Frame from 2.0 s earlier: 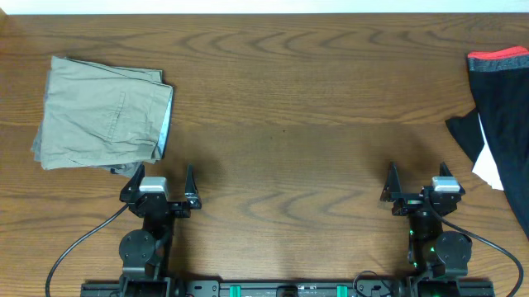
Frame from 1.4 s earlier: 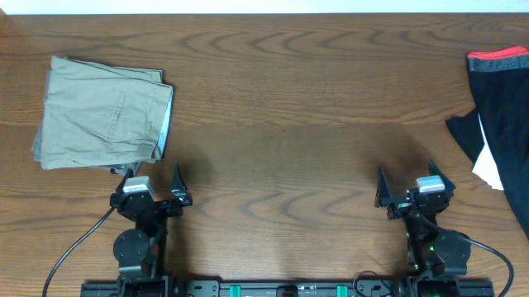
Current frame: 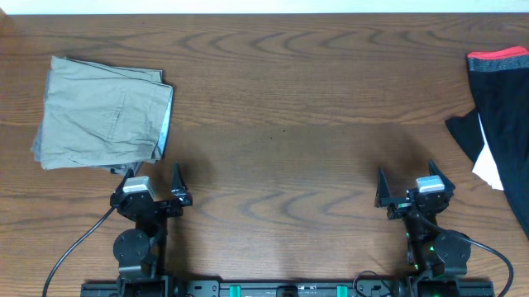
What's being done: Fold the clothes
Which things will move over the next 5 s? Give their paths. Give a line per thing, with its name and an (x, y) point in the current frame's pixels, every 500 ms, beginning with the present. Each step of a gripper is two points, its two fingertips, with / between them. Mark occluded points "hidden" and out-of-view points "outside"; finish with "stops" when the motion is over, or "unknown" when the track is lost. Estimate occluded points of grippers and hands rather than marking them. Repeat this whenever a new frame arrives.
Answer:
robot's right gripper: (380, 167)/(426, 161) (380, 167)/(426, 161) (360, 176)/(403, 155) (372, 172)/(422, 150) (403, 104)/(461, 95) (421, 67)/(470, 63) (439, 47)/(490, 46) (457, 48)/(505, 51) (474, 75)/(515, 83) (470, 65)/(509, 70) (458, 60)/(496, 64)

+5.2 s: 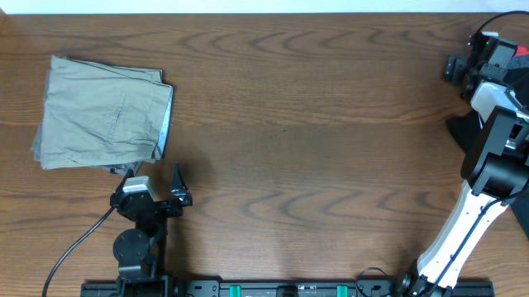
dark leggings with red waistband: (511, 130) (511, 130) (511, 130) (509, 131) (498, 134) (489, 136) (490, 136) (476, 138) (409, 149) (357, 157) (333, 159)
robot's right gripper: (456, 62)/(491, 66) (457, 63)/(486, 67) (473, 66)/(477, 67) (482, 57)/(482, 57) (441, 40)/(441, 40) (444, 44)/(444, 44) (505, 57)/(505, 57) (412, 41)/(412, 41) (291, 59)/(291, 59) (226, 95)/(226, 95) (188, 126)/(188, 126)

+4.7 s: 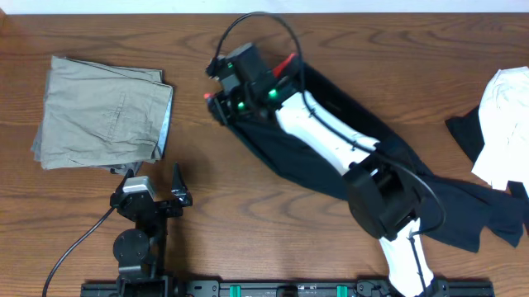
dark leggings with red waistband: (345, 158) (325, 159) (314, 161) stops
robot's right gripper: (208, 109)/(208, 109) (178, 134)/(179, 133) (183, 122)/(192, 117) (257, 51)/(268, 49) (250, 76)/(262, 73) (253, 75)/(267, 68) (253, 80)/(264, 73) (252, 82)/(253, 81) (246, 73)/(257, 66) (262, 64)/(270, 58) (256, 78)/(264, 72)

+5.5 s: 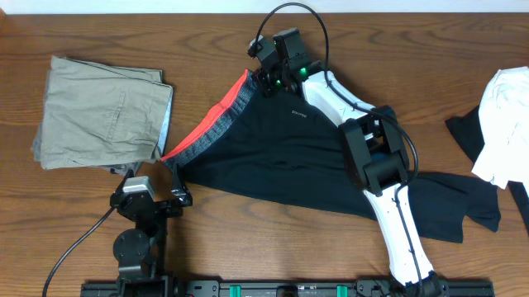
dark leggings with red waistband: (312, 160) (307, 161) (303, 167) (299, 173) (296, 177) stops
robot's left gripper: (135, 171)/(177, 165) (135, 171)/(177, 165) (135, 171)/(177, 165) (135, 171)/(177, 165) (135, 171)/(177, 165) (135, 171)/(177, 165) (135, 171)/(177, 165) (136, 170)/(178, 164) (157, 157)/(198, 163) (148, 132)/(192, 136) (80, 128)/(121, 112)
robot's right gripper: (253, 76)/(253, 76) (241, 81)/(241, 81) (213, 111)/(213, 111) (207, 119)/(209, 117) (210, 127)/(216, 122) (269, 81)/(297, 66) (353, 90)/(398, 89) (397, 90)/(444, 104) (408, 91)/(454, 107) stops

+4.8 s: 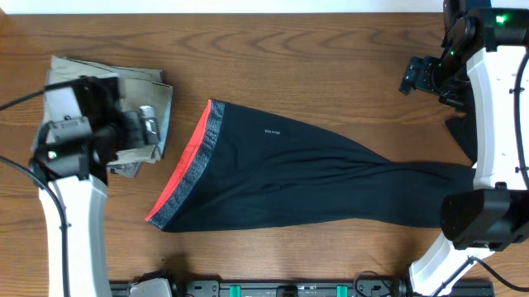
folded clothes stack topped with khaki trousers: (103, 114) (103, 114) (103, 114) (102, 113) (97, 110) (89, 105) stops
robot's left gripper: (109, 127)/(154, 120) (78, 123)/(109, 103) (91, 127)/(99, 122) (97, 129)/(102, 126) (88, 119)/(93, 115) (76, 114)/(81, 110) (66, 120)/(90, 101) (43, 101)/(76, 76) (149, 115)/(176, 105) (186, 109)/(213, 106) (200, 109)/(226, 108)
robot's right gripper: (408, 92)/(454, 107) (399, 91)/(445, 106) (398, 93)/(443, 108) (398, 94)/(443, 109) (397, 96)/(442, 111) (392, 96)/(436, 112) (391, 96)/(435, 112) (391, 95)/(435, 111) (410, 97)/(457, 113) (419, 102)/(467, 119) (419, 102)/(467, 118)

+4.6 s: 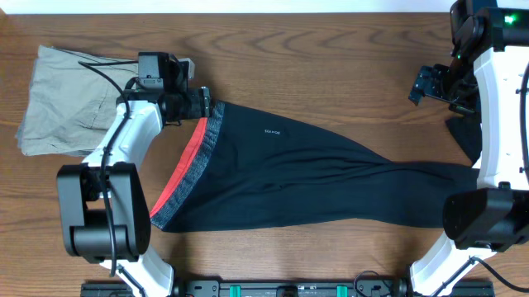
dark leggings with red waistband: (296, 177) (296, 177) (296, 177) (296, 177) (296, 177) (296, 177) (296, 177) (295, 177) (294, 176) (283, 172) (283, 172)
robot's left gripper: (187, 106)/(213, 103) (202, 109)/(229, 109) (203, 110)/(229, 110) (205, 117)/(231, 117) (205, 116)/(231, 116) (205, 116)/(231, 115) (201, 115)/(228, 115) (203, 113)/(221, 113) (202, 112)/(208, 112) (171, 110)/(177, 109) (162, 112)/(174, 109)
robot's right gripper: (419, 102)/(467, 118) (419, 101)/(467, 118) (416, 103)/(463, 119) (407, 114)/(451, 129) (407, 114)/(451, 129) (406, 114)/(450, 129) (405, 113)/(450, 129) (410, 116)/(455, 131) (452, 135)/(497, 157) (428, 151)/(465, 173) (444, 147)/(473, 168)

